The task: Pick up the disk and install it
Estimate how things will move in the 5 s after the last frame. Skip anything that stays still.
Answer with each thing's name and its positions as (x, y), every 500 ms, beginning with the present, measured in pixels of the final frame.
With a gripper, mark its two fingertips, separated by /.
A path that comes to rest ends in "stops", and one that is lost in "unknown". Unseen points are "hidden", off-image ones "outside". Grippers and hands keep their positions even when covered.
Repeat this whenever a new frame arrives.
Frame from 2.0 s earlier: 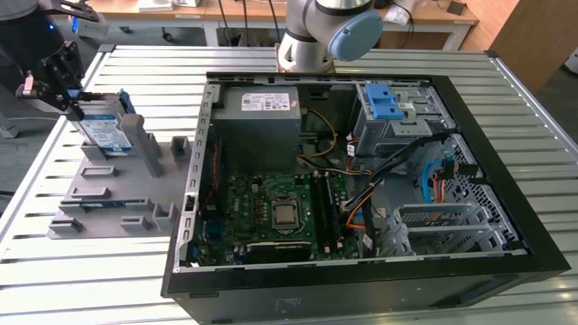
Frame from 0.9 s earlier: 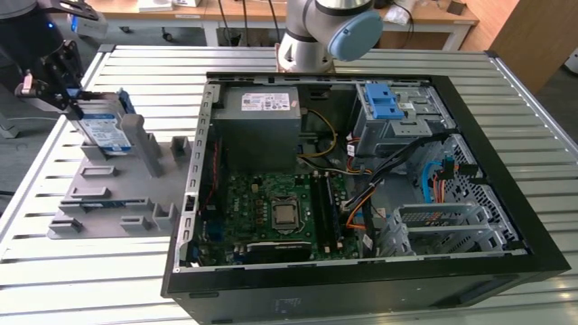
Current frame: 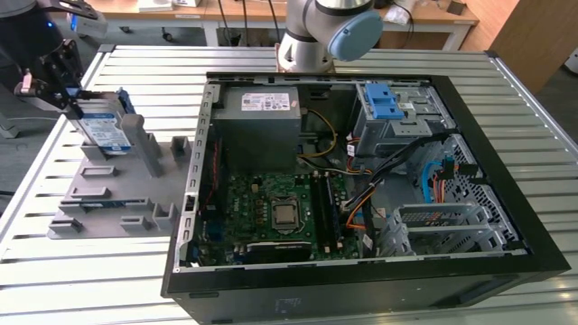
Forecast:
hard disk in blue caddy: (105, 122) (104, 120) (103, 119) (101, 118) (100, 116) (99, 114) (98, 112) (97, 110) (96, 108) stops
gripper: (83, 110)/(77, 121) (82, 108)/(77, 119) (81, 106)/(75, 117) (80, 105)/(74, 116) (79, 103)/(73, 114) (78, 101)/(71, 112) (76, 99)/(70, 110) (75, 96)/(68, 108) (74, 95)/(67, 106) (72, 93)/(66, 104) (71, 91)/(64, 102)

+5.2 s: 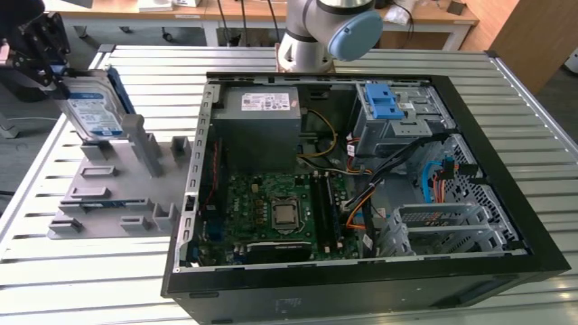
hard disk in blue caddy: (93, 104) (92, 102) (92, 101) (91, 99) (90, 98) (89, 96) (88, 95) (87, 93) (87, 92) stops
gripper: (71, 90)/(64, 101) (69, 88)/(63, 99) (68, 86)/(61, 97) (67, 84)/(60, 96) (66, 83)/(59, 94) (65, 81)/(58, 92) (64, 79)/(56, 90) (63, 78)/(55, 89) (62, 76)/(54, 87) stops

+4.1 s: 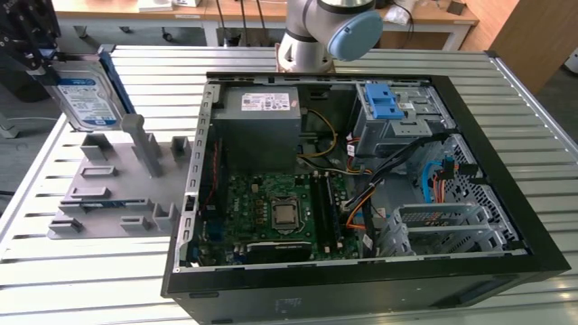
hard disk in blue caddy: (87, 92) (86, 90) (85, 89) (84, 87) (83, 85) (81, 82) (80, 80) (79, 78) (77, 75) (75, 72) (73, 68)
gripper: (62, 76)/(54, 87) (61, 74)/(53, 85) (59, 72)/(52, 83) (58, 70)/(50, 81) (57, 68)/(49, 79) (55, 66)/(47, 77) (53, 63)/(45, 74) (51, 60)/(43, 71) (49, 57)/(41, 68) (47, 54)/(39, 65) (45, 50)/(36, 61)

